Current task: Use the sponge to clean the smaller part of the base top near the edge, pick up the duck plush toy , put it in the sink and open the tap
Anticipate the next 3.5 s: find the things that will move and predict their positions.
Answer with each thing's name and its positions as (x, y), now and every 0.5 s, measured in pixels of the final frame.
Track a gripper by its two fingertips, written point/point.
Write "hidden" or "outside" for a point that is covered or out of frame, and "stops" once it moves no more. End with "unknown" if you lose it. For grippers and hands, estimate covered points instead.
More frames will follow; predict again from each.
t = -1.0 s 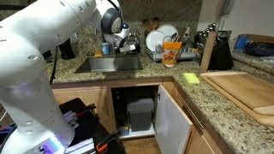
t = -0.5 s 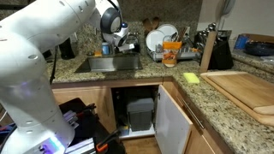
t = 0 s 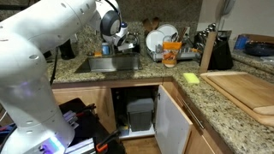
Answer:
gripper: (125, 48)/(117, 50) (124, 49)/(117, 51) (124, 49)/(116, 51) (123, 50)/(119, 51) (122, 49)/(121, 50) (123, 49)/(122, 49) (123, 49)/(122, 50) (126, 50)/(124, 51)

